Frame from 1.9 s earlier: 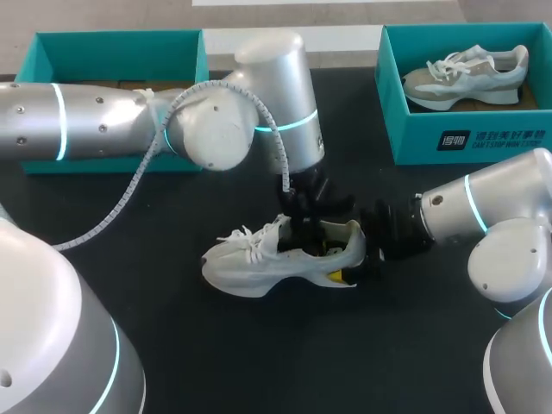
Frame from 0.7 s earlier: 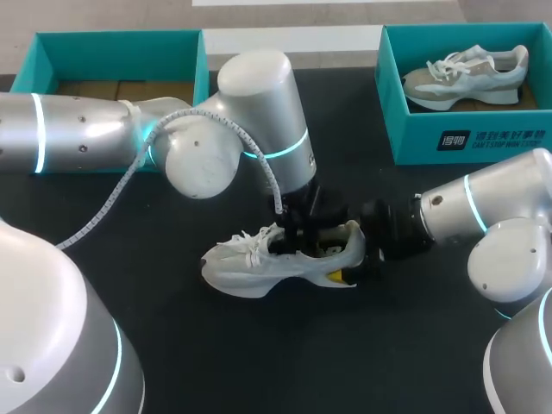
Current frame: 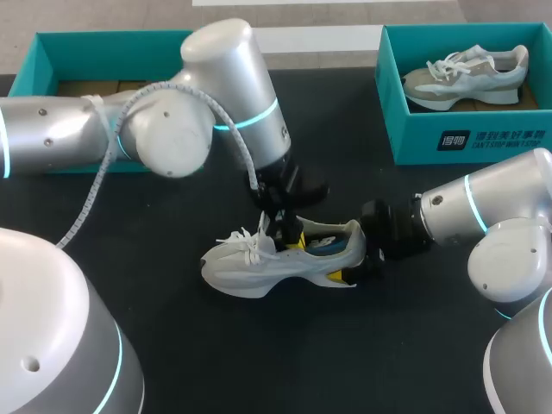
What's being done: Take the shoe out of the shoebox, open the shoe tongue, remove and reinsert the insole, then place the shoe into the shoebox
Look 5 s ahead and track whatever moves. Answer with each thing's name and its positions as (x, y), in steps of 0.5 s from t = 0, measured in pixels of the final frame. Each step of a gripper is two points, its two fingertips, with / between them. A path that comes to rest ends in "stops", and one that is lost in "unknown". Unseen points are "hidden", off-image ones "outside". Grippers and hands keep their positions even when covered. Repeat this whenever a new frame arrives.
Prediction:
blue and black insole: (286, 257) (289, 248) (294, 248) (294, 248) (294, 248) (294, 247) (298, 242) (308, 221) (305, 198) (302, 174) (301, 165)
robot's left gripper: (299, 252)/(299, 253) (303, 231)/(303, 232) (316, 241)/(315, 242) (320, 232)/(314, 254) (316, 231)/(309, 258) (316, 235)/(313, 256) (320, 240)/(320, 242) (330, 206)/(330, 208) (318, 155)/(318, 156) (307, 152)/(307, 154) (307, 151)/(307, 153)

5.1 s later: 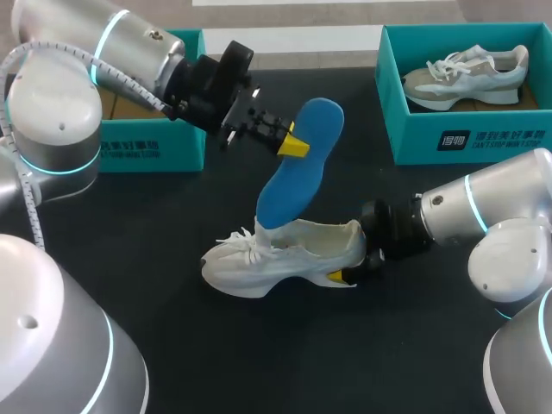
blue and black insole: (301, 165) (300, 165) (298, 140) (298, 143) (299, 142) (302, 139) (302, 141) (307, 146) (319, 149) stops
robot's left gripper: (307, 151)/(307, 153) (307, 152)/(306, 153) (304, 115)/(304, 115) (305, 131)/(305, 133) (311, 124)/(310, 126) (313, 116)/(312, 116) (307, 102)/(306, 102) (309, 96)/(309, 95) (321, 98)/(320, 96) stops

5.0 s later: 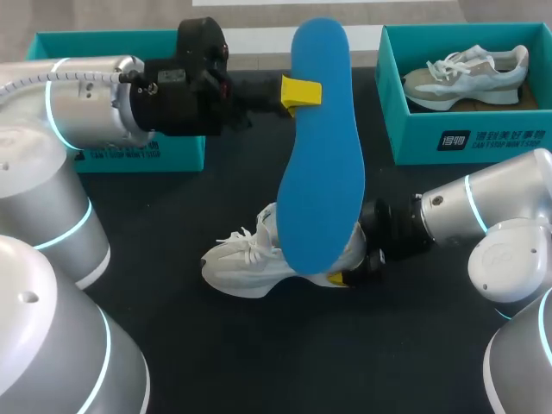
white sneaker: (285, 258) (285, 258) (286, 255) (286, 255) (286, 255) (286, 255) (286, 255) (286, 255) (286, 251) (288, 236) (300, 233)
robot's right gripper: (329, 282)/(329, 246) (335, 281)/(336, 243) (345, 267)/(347, 229) (334, 263)/(342, 224) (330, 260)/(337, 220) (329, 260)/(335, 221) (324, 246)/(330, 207) (308, 249)/(311, 221) (307, 246)/(308, 244) (314, 238)/(315, 237) (325, 242)/(326, 241)

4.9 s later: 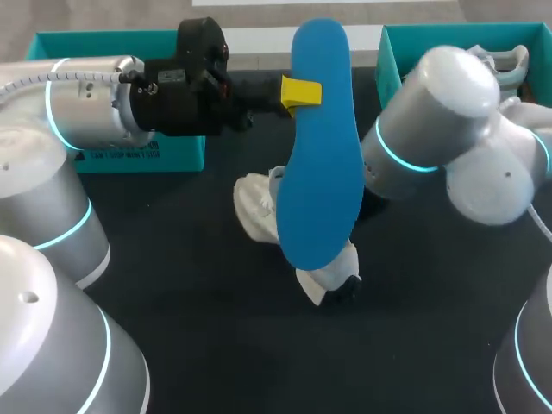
white sneaker: (298, 234) (304, 230) (310, 229) (306, 232) stops
robot's right gripper: (324, 242)/(325, 241) (328, 243)/(329, 243) (332, 245)/(333, 245) (324, 248)/(326, 248) (321, 250)/(324, 250) (309, 238)/(342, 241) (319, 224)/(355, 229) (318, 208)/(349, 218) (348, 172)/(365, 193) (379, 145)/(384, 175) (381, 147)/(384, 178)

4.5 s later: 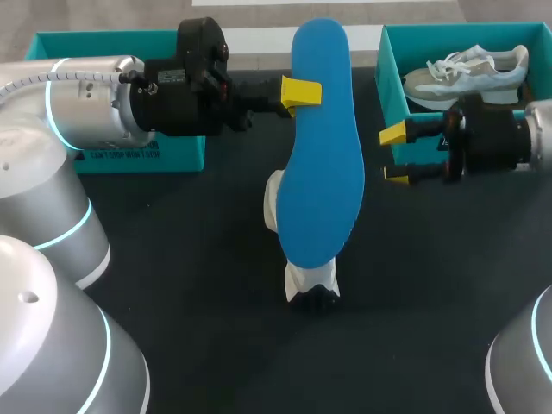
blue and black insole: (321, 147) (321, 147) (321, 147) (321, 147) (294, 143) (281, 131) (279, 138) (277, 146) (280, 147) (281, 147) (289, 167)
robot's left gripper: (321, 99)/(321, 97) (321, 99)/(321, 97) (321, 99)/(321, 97) (321, 99)/(321, 97) (294, 116)/(294, 116) (276, 121)/(276, 123) (275, 135)/(274, 138) (271, 150)/(270, 153) (270, 155)/(270, 158) (270, 161)/(270, 163) (275, 191)/(275, 193)
robot's right gripper: (379, 145)/(384, 175) (381, 147)/(384, 178) (381, 147)/(383, 178) (381, 147)/(383, 178) (381, 147)/(383, 178) (381, 147)/(383, 178) (381, 147)/(383, 177) (380, 147)/(383, 178) (380, 147)/(383, 178) (380, 147)/(383, 178) (370, 151)/(371, 183)

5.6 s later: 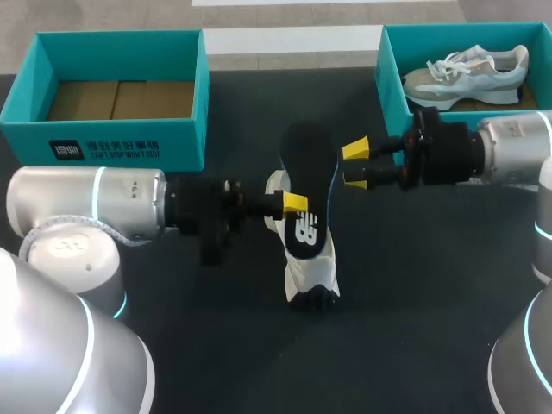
blue and black insole: (308, 188) (329, 182) (339, 177) (342, 182) (346, 188) (345, 198) (343, 201) (340, 204) (338, 204) stops
robot's left gripper: (306, 209)/(306, 210) (327, 202)/(326, 203) (342, 205)/(341, 206) (344, 213)/(343, 215) (314, 189)/(304, 209) (302, 173)/(279, 202) (307, 173)/(279, 202) (321, 149)/(281, 181) (342, 151)/(293, 174) (345, 142)/(293, 162) (360, 141)/(306, 154)
robot's right gripper: (343, 159)/(343, 180) (338, 163)/(338, 178) (337, 164)/(337, 173) (336, 172)/(336, 174) (344, 181)/(344, 182) (343, 188)/(343, 190) (341, 192)/(341, 194) (335, 197)/(335, 198) (334, 195)/(334, 196) stops

